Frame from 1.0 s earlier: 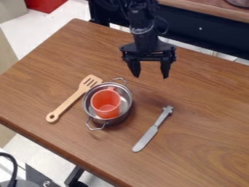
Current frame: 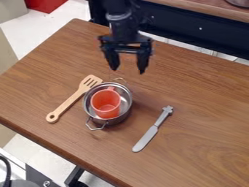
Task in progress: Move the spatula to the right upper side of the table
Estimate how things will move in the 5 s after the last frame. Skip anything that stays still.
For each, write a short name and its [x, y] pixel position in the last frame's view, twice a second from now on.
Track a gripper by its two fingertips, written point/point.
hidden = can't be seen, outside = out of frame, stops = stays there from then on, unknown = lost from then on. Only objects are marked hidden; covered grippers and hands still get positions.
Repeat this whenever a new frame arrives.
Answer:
wooden slotted spatula: [75, 98] [75, 98] [75, 98] [75, 98] [75, 98] [75, 98] [75, 98] [74, 97] [75, 90] [86, 77] [101, 53]
black robot gripper: [114, 70]/[142, 73] [83, 67]/[103, 74] [59, 70]/[76, 80] [51, 82]/[67, 94] [54, 91]/[70, 103] [56, 101]/[74, 111] [59, 106]/[77, 115] [58, 103]/[72, 110] [62, 97]/[71, 101] [75, 83]/[83, 87] [93, 60]/[102, 61]

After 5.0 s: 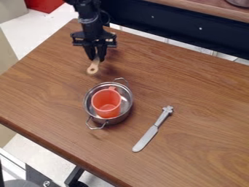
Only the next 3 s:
wooden slotted spatula: [101, 53] [110, 49] [130, 57] [146, 63] [151, 73] [155, 81] [156, 82]
black robot gripper: [93, 60]/[102, 61] [107, 58]/[118, 57] [128, 66]/[139, 64] [149, 72]/[158, 69] [154, 83]/[163, 78] [157, 91]/[167, 87] [147, 91]/[170, 85]

